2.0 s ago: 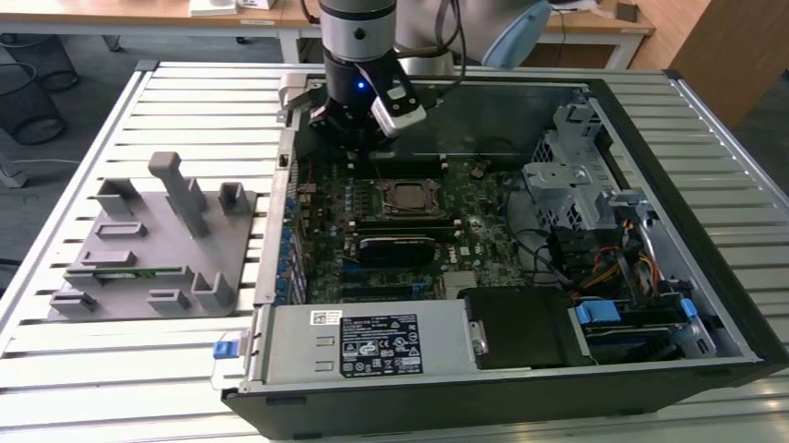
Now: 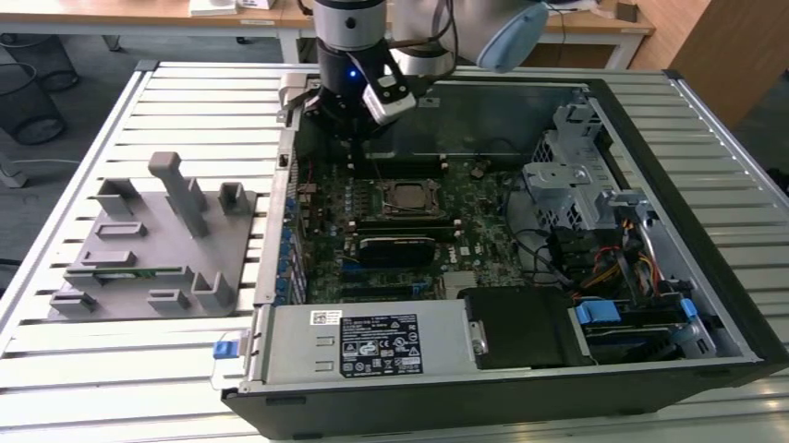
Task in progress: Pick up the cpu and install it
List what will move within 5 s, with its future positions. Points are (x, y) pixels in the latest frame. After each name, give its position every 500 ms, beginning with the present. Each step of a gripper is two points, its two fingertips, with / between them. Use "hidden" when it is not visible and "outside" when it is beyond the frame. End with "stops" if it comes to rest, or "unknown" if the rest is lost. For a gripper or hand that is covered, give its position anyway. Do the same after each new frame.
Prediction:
metal CPU socket lever: (374, 165) (383, 167) (393, 168) (403, 170) stops
gripper: (356, 164)/(356, 165) (360, 164)/(360, 164) (373, 164)/(372, 164) (387, 163)/(387, 163) stops

